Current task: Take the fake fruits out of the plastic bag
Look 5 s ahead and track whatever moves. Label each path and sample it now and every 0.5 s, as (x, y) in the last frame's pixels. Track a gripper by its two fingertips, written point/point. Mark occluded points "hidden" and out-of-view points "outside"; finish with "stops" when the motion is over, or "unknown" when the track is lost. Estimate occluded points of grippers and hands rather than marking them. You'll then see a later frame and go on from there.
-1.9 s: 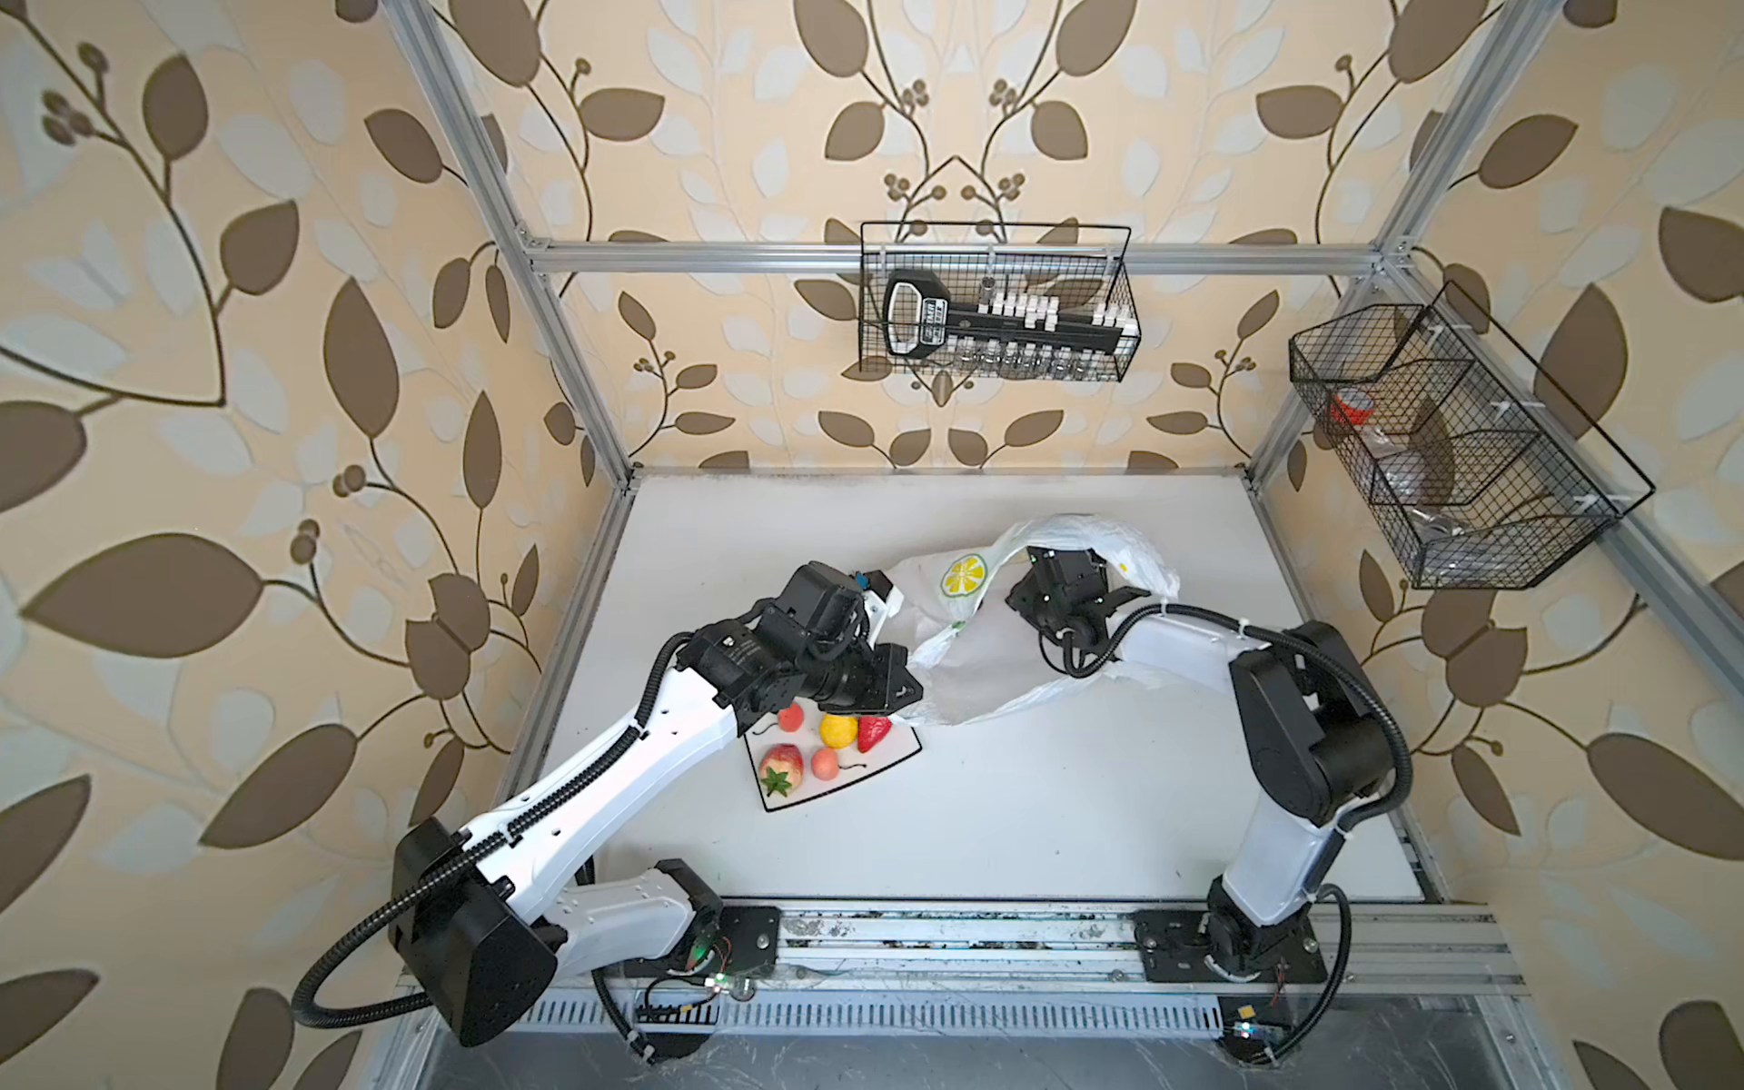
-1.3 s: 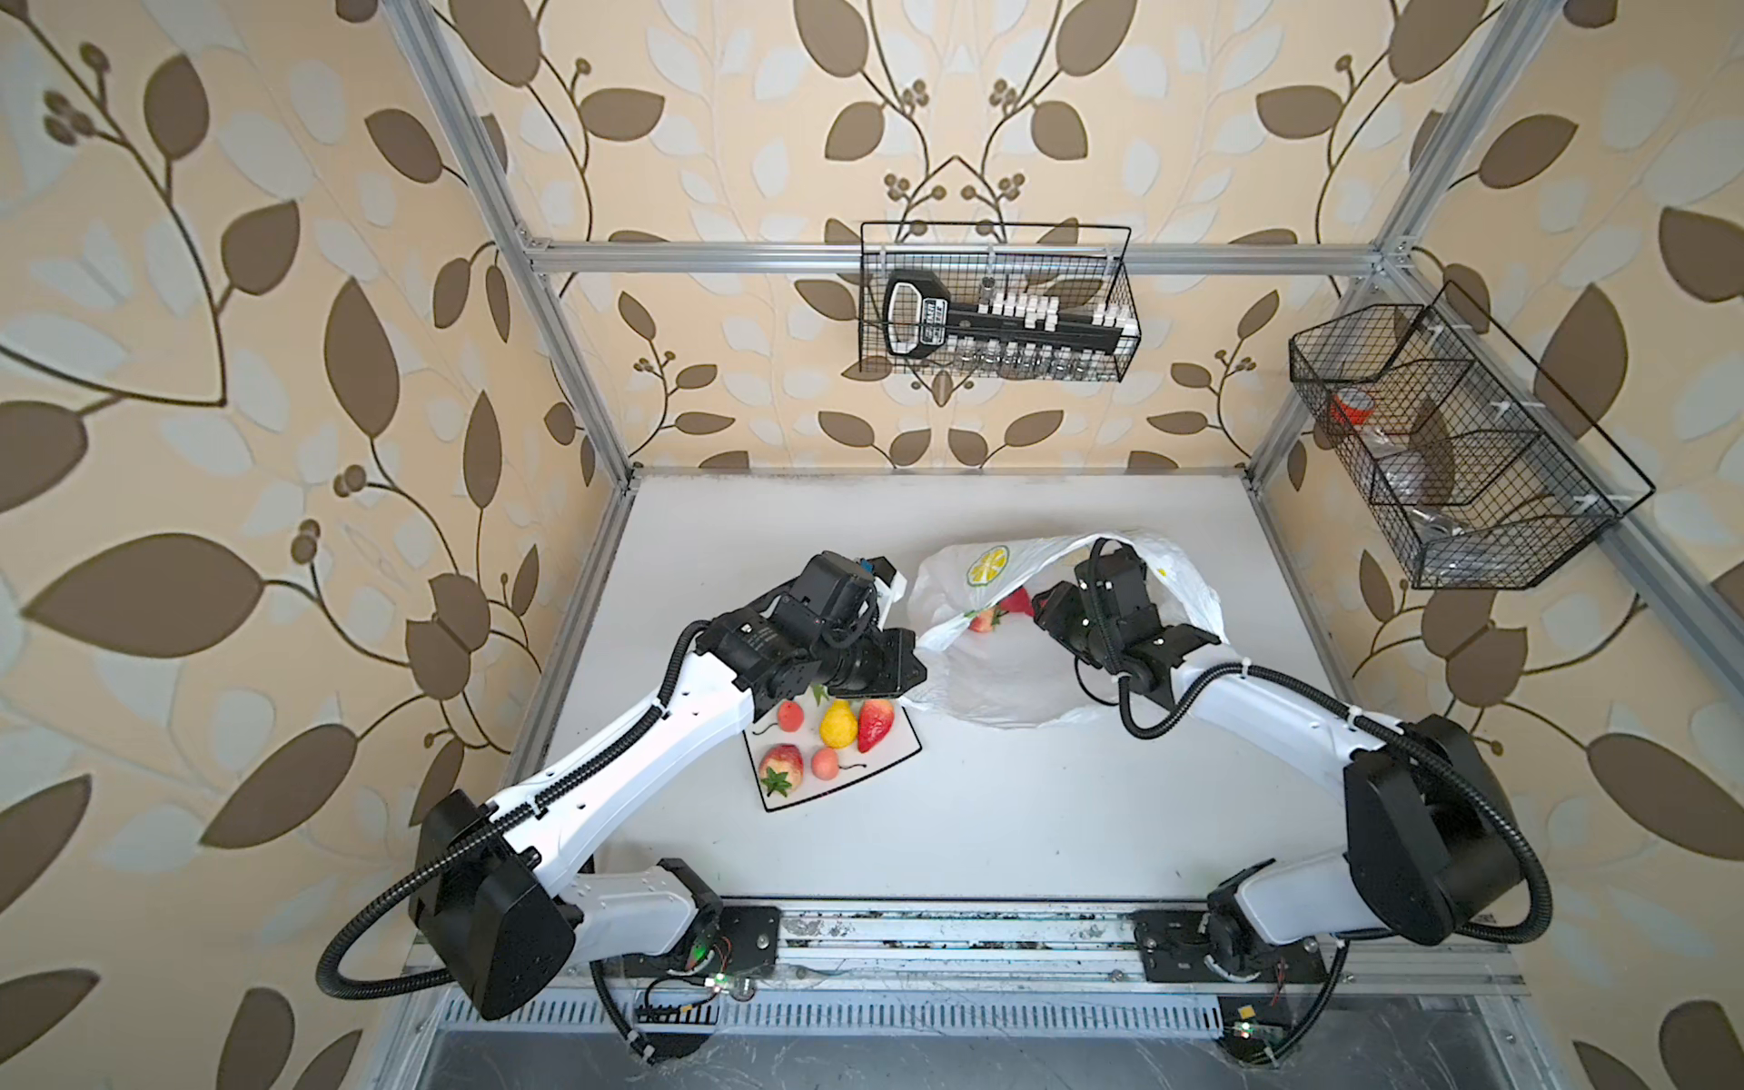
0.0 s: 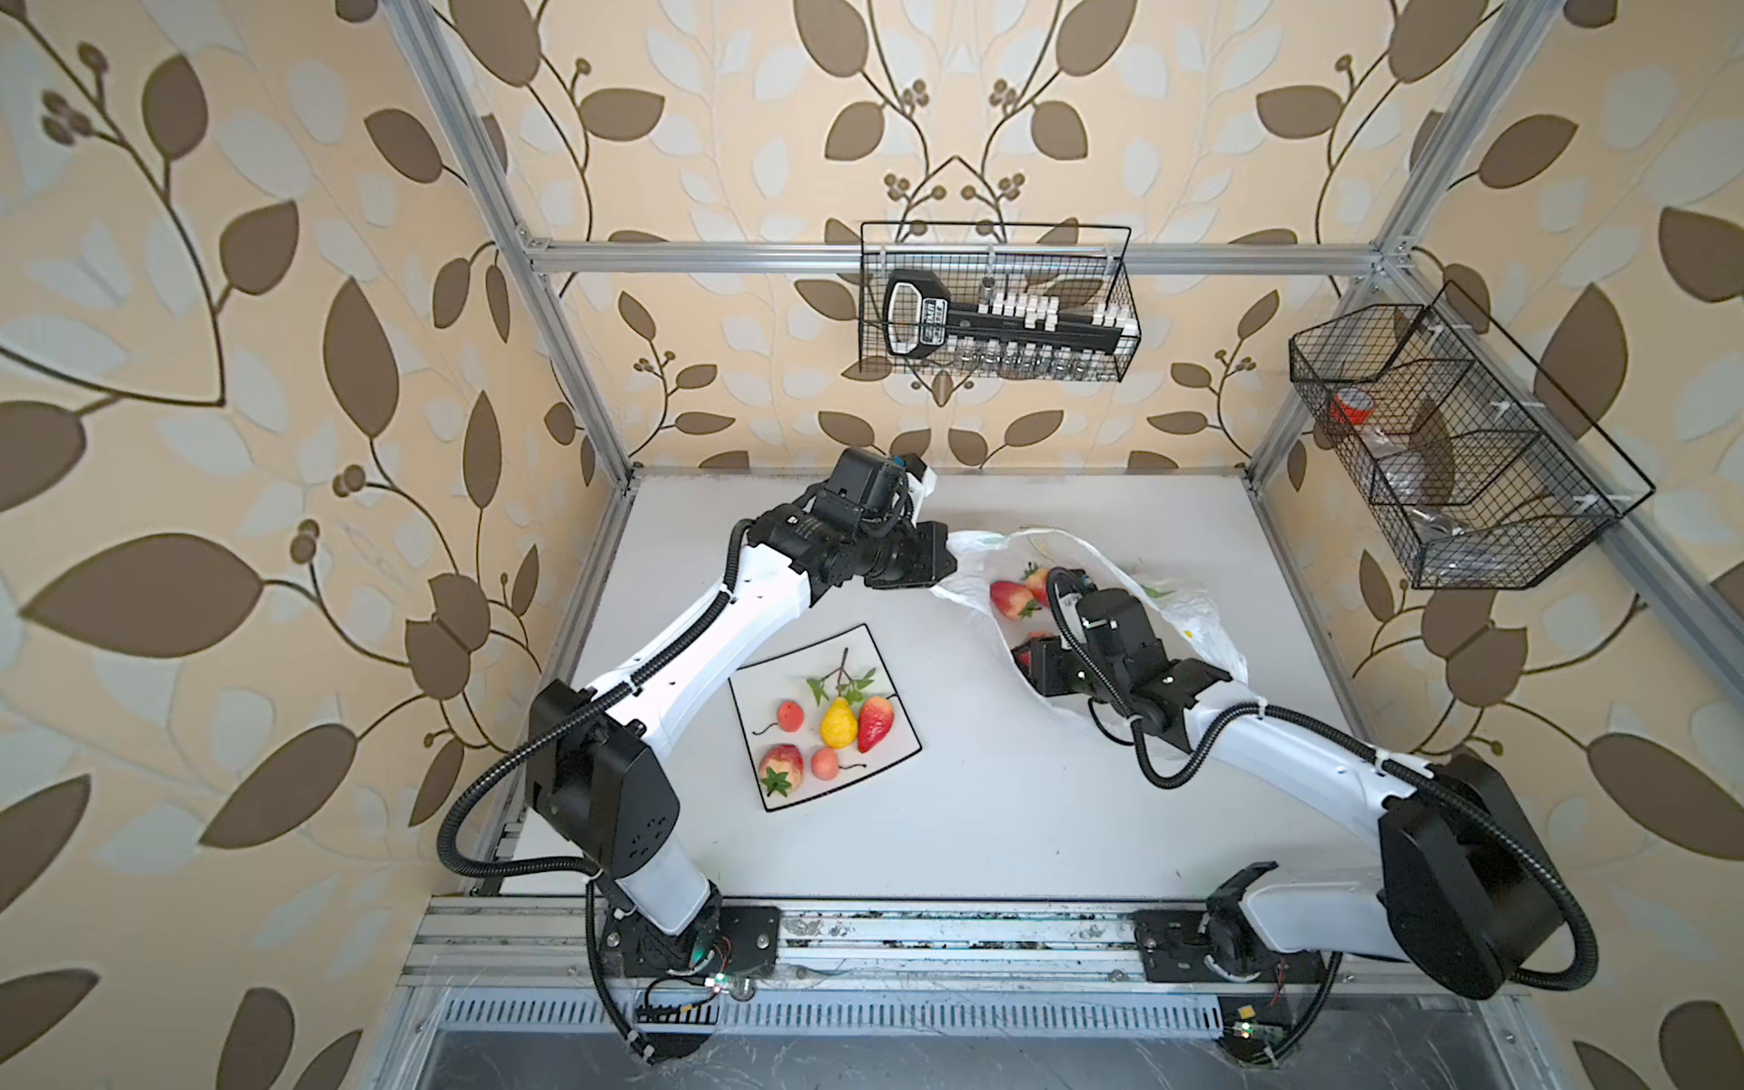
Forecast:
red and yellow fake strawberry: (1036, 659) (1018, 665) (1000, 671) hidden hidden (798, 673) (793, 680) (787, 687) stops
right gripper: (1025, 679)/(1038, 640) (1001, 687)/(1028, 646) (978, 695)/(1017, 652) (903, 707)/(938, 666) (807, 717)/(830, 682) (777, 687)/(807, 657) (771, 691)/(801, 661) (765, 694)/(795, 665) (767, 701)/(796, 670) (810, 720)/(836, 681) (905, 718)/(937, 674)

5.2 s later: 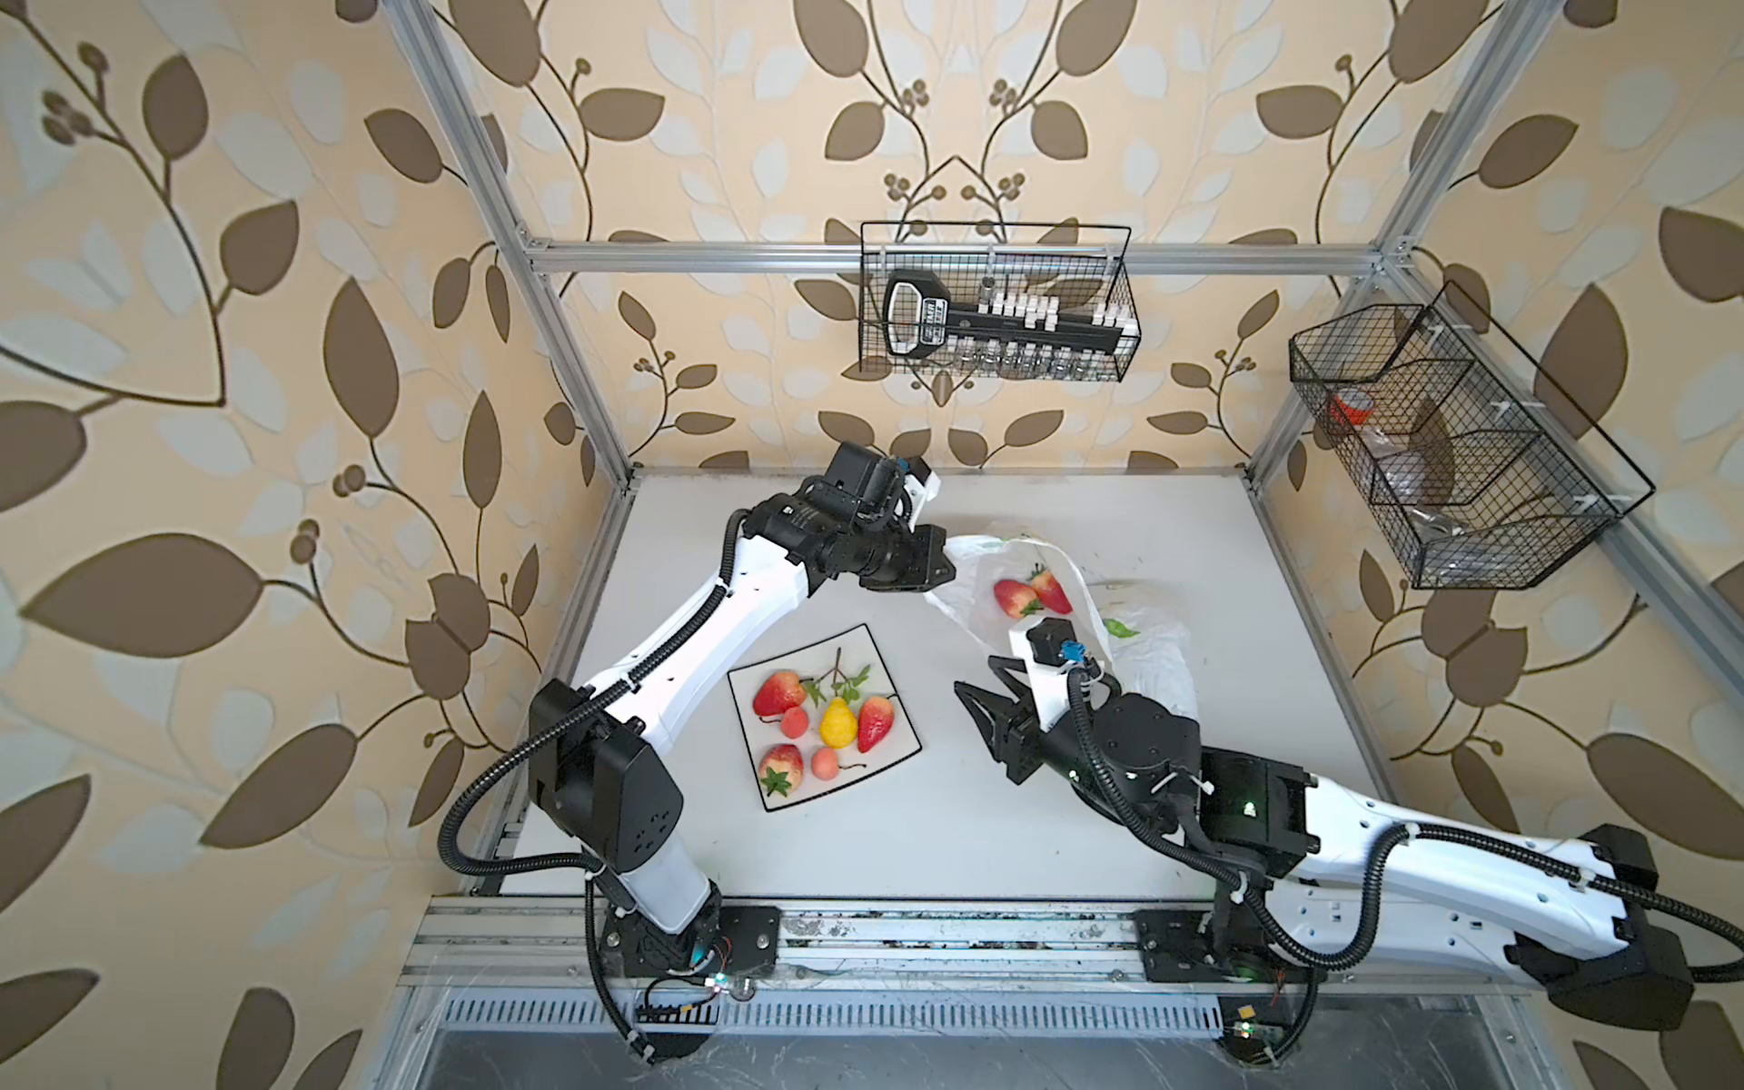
white plastic bag with lemon print: (1074, 638) (1071, 638) (1071, 638) (1071, 639) (1070, 641) (1057, 648) (1049, 645) (1046, 640) (1044, 638) (1041, 638) (1037, 622)
red fake strawberry: (1014, 597) (1011, 597) (1008, 599) (999, 599) (989, 601) (981, 602) hidden hidden hidden hidden (981, 613)
fake strawberry with green leaves: (1046, 589) (1044, 591) (1041, 591) (1030, 593) (1019, 593) (1007, 587) hidden hidden hidden hidden (995, 580)
left gripper: (956, 575)/(956, 564) (951, 583)/(951, 572) (946, 591)/(946, 580) (938, 606)/(938, 596) (931, 621)/(931, 610) (922, 649)/(922, 638) (935, 674)/(935, 663) (951, 692)/(951, 681) (951, 692)/(951, 681) (947, 690)/(947, 679) (939, 665)/(939, 655)
right gripper: (954, 687)/(992, 659) (1003, 632)/(1036, 613) (1003, 679)/(1025, 640) (1000, 663)/(1022, 627) (993, 647)/(1016, 613) (977, 618)/(1002, 590) (977, 611)/(1000, 576) (981, 613)/(1000, 575) (978, 608)/(995, 572) (974, 605)/(992, 575) (975, 622)/(992, 590)

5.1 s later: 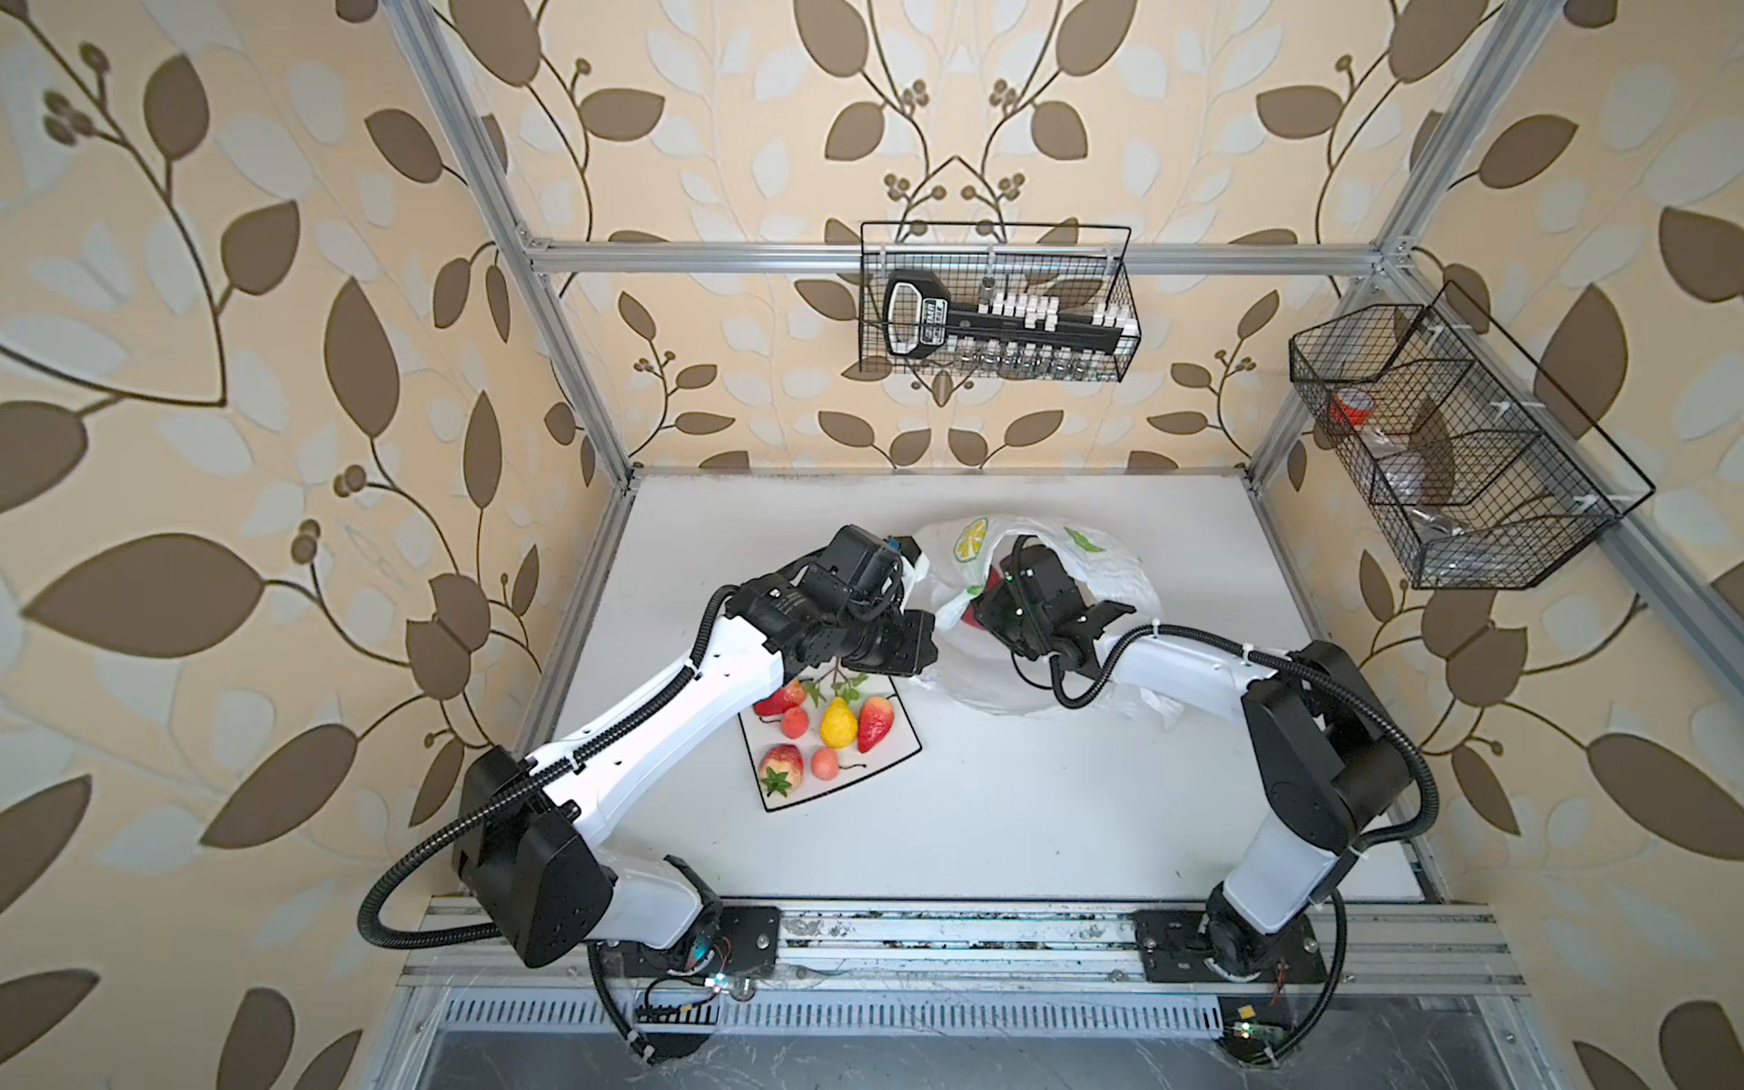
white plastic bag with lemon print: (1036, 619) (1049, 608) (1055, 599) (1050, 595) (1051, 596) (1050, 595) stops
red fake strawberry: (981, 613) (1000, 640) (1041, 629) (1018, 652) (911, 700) (848, 695) (830, 684) (841, 686) stops
left gripper: (937, 659)/(937, 649) (954, 624)/(954, 613) (948, 619)/(948, 608) (948, 605)/(948, 594) (948, 602)/(948, 591) (947, 599)/(947, 589) stops
right gripper: (976, 627)/(992, 594) (997, 654)/(1011, 621) (1041, 649)/(1052, 613) (1021, 674)/(1029, 638) (907, 716)/(931, 685) (843, 711)/(865, 681) (816, 700)/(838, 670) (822, 700)/(846, 670) (842, 706)/(868, 678) (880, 703)/(913, 678) (962, 662)/(994, 643)

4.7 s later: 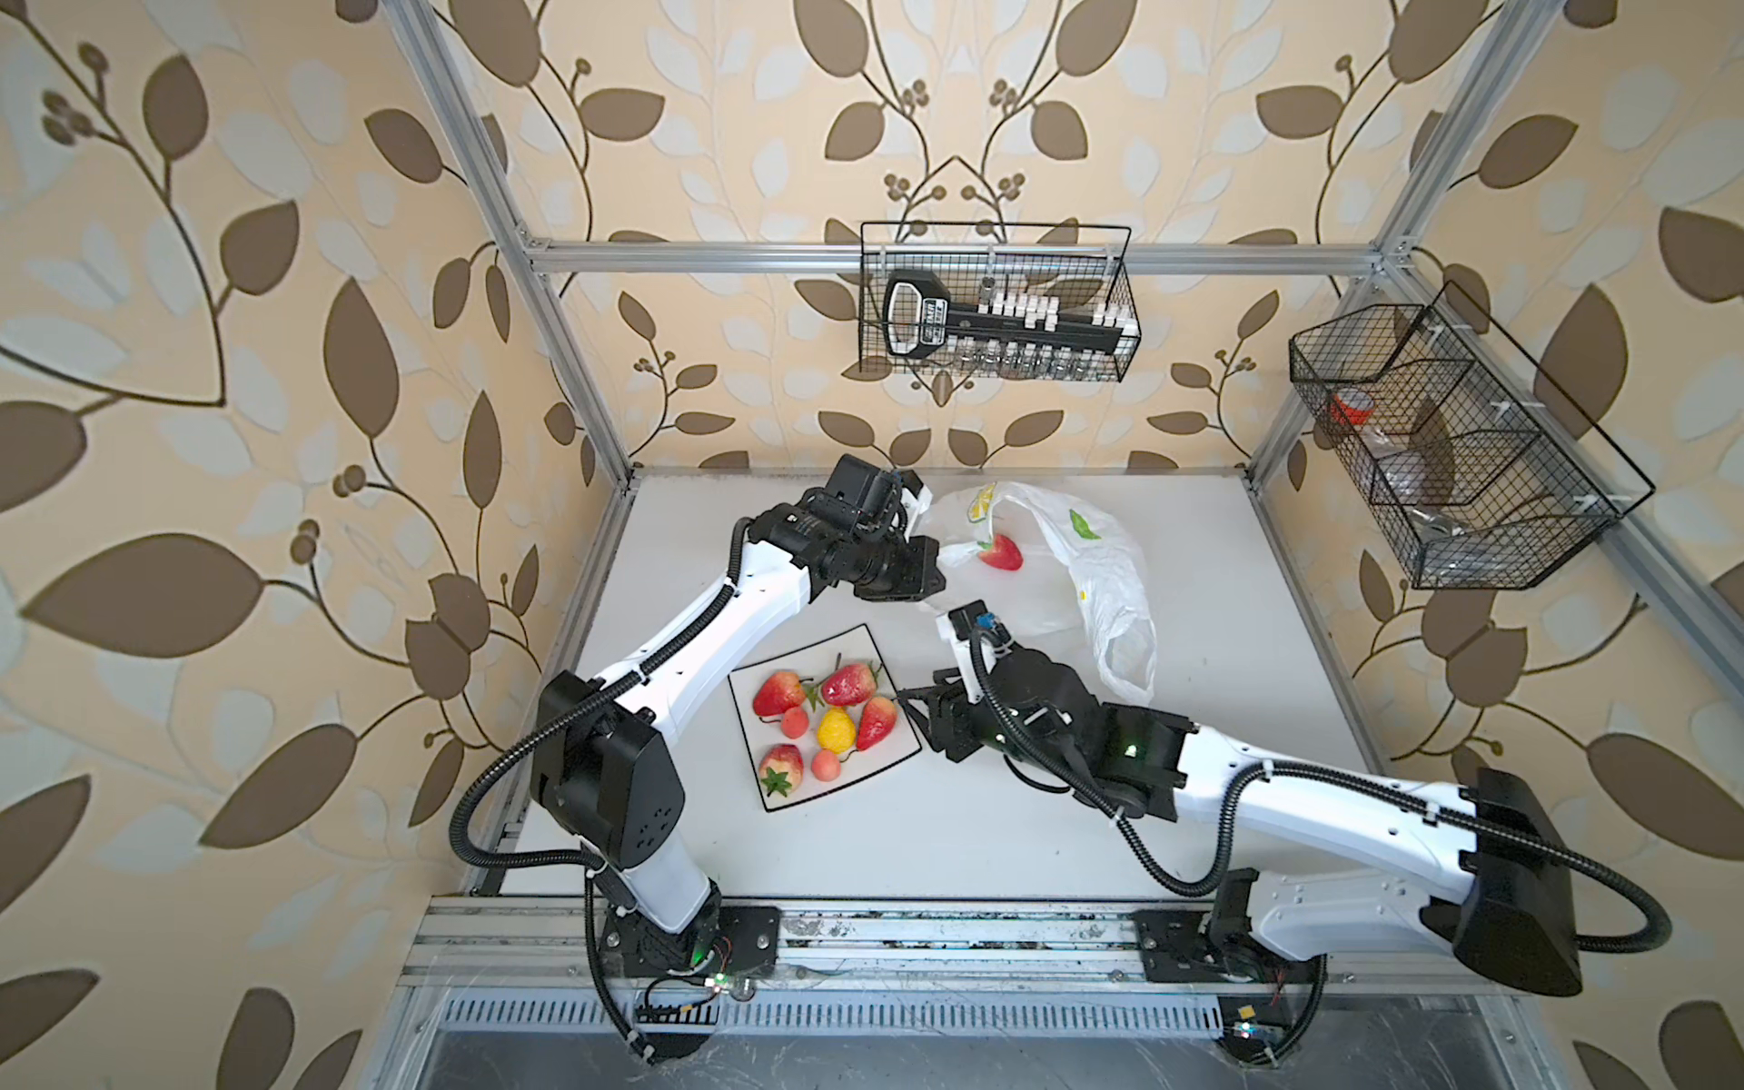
right gripper: (897, 700)/(932, 676) (995, 643)/(1025, 627) (995, 651)/(1019, 616) (1004, 642)/(1026, 606) (994, 613)/(1019, 575) (988, 588)/(1013, 554) (980, 574)/(1007, 541) (972, 565)/(999, 533) (966, 554)/(992, 522) (958, 543)/(981, 514) (958, 551)/(978, 522)

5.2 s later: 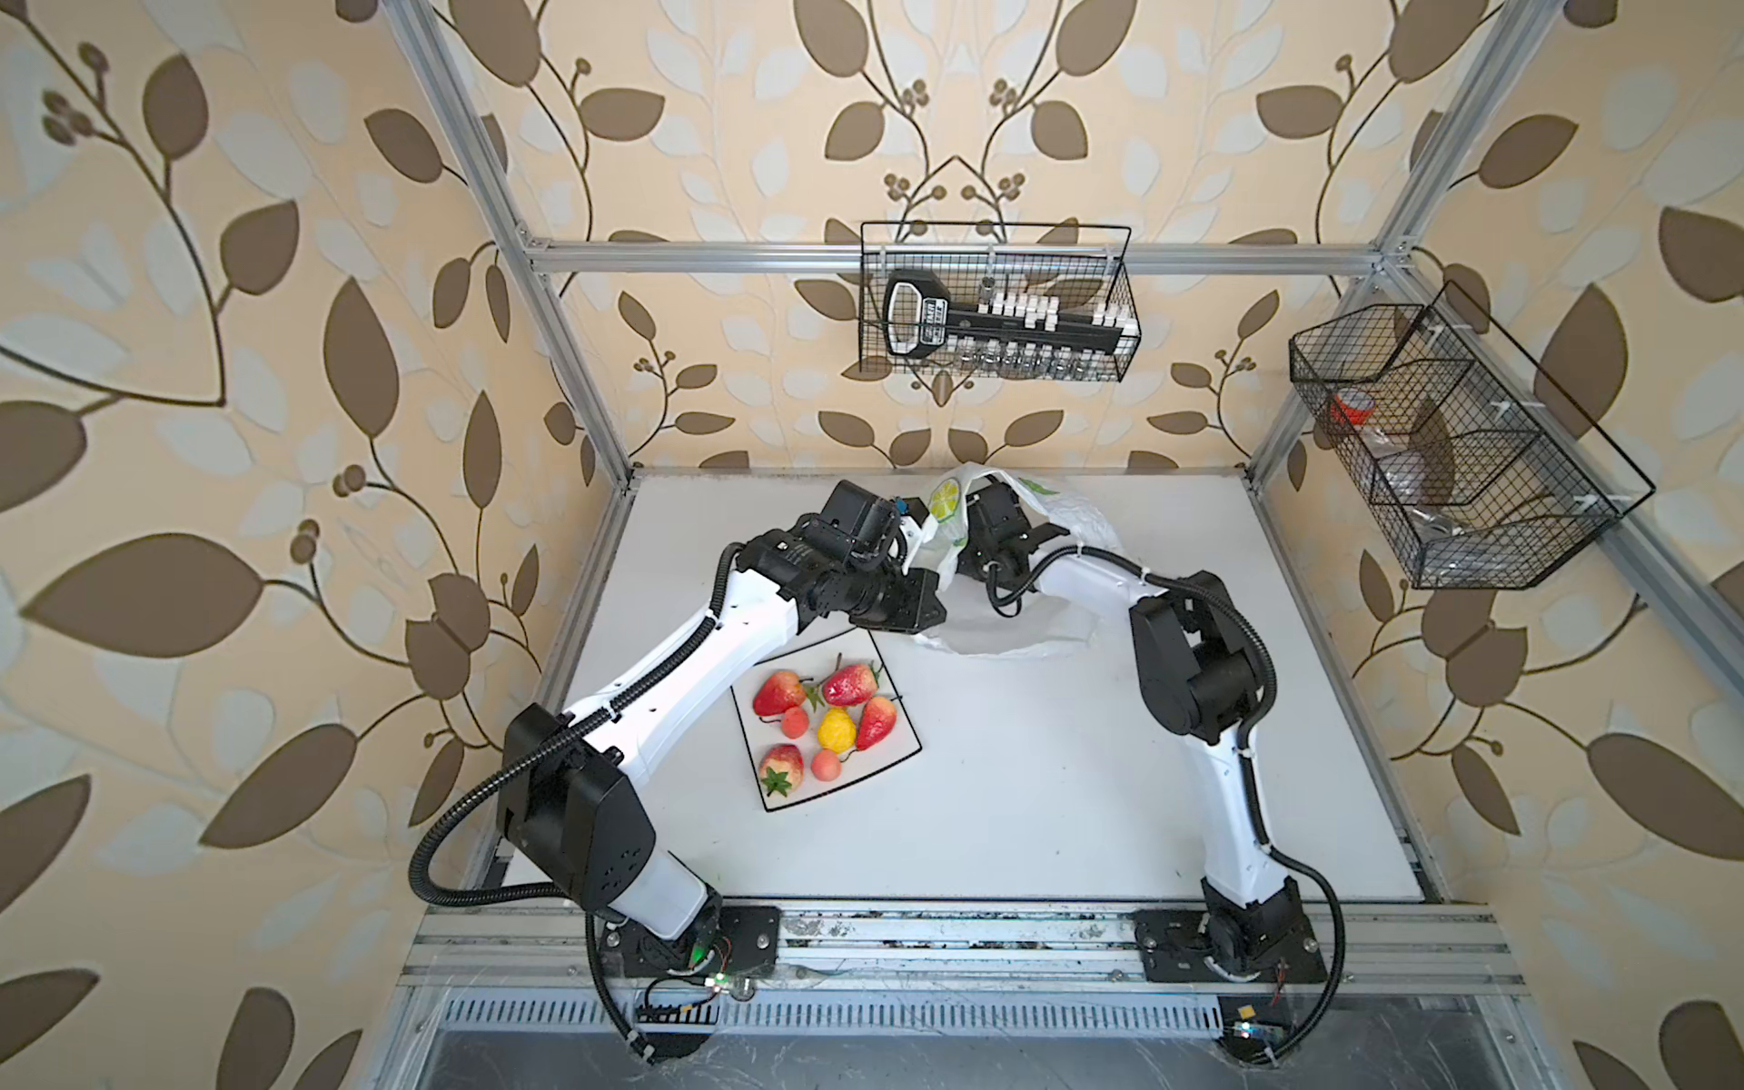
white plastic bag with lemon print: (1016, 564) (1018, 564) (1025, 564) (1033, 559) (1038, 555) (1038, 553) (1037, 553) (1038, 553) (1064, 576) (1039, 588) (1023, 595)
fake strawberry with green leaves: hidden hidden (1019, 602) (920, 689) (834, 744) (803, 743) (803, 733) stops
left gripper: (946, 616)/(946, 605) (944, 607)/(944, 596) (946, 602)/(946, 591) (947, 597)/(947, 586) (946, 593)/(946, 582) (943, 591)/(943, 580) (943, 591)/(943, 580) (951, 589)/(951, 578) (1020, 609)/(1007, 575) (930, 574)/(936, 525) (817, 581)/(822, 528)
right gripper: (959, 559)/(978, 529) (990, 596)/(1007, 561) (1014, 627)/(1036, 591) (917, 710)/(937, 676) (832, 764)/(850, 730) (803, 767)/(821, 730) (818, 771)/(835, 728) (897, 766)/(926, 725) (1055, 748)/(1039, 699) (1118, 692)/(1126, 645) (1168, 649)/(1192, 606)

